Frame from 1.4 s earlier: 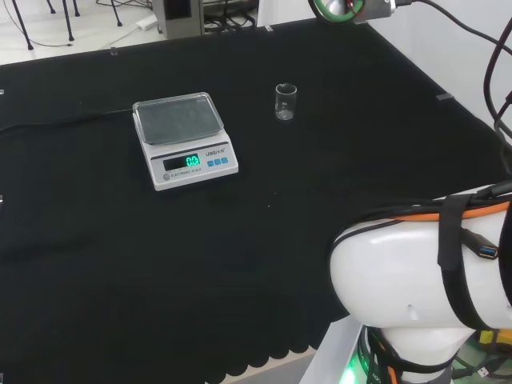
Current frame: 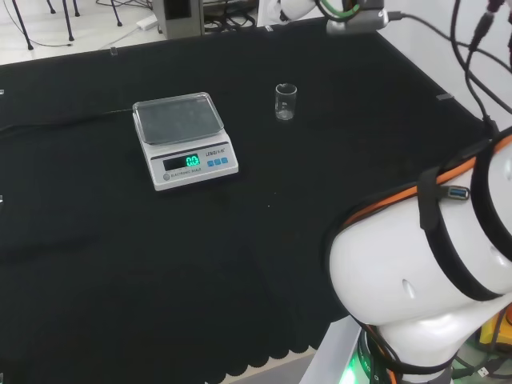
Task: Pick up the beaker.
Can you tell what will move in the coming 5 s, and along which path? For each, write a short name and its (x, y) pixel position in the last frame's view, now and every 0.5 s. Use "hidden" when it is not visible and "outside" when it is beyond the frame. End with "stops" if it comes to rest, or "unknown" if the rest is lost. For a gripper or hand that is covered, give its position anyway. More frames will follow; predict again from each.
robot's hand: (281, 0) (267, 40) (261, 44) (252, 63) (246, 57) (253, 68) (258, 64) (263, 68) (263, 68) (269, 86) (270, 92)

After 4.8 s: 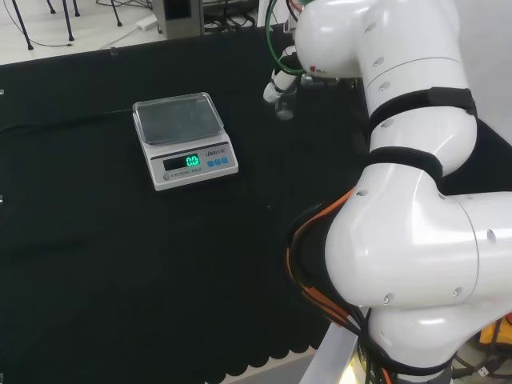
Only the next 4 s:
small clear glass beaker: (286, 102) (291, 104) (295, 105) (294, 96) (290, 80) (286, 65) (283, 60) (285, 58) (288, 56)
robot's hand: (269, 88) (274, 98) (282, 105) (280, 86) (275, 69) (272, 57) (269, 55) (270, 51) (272, 48)

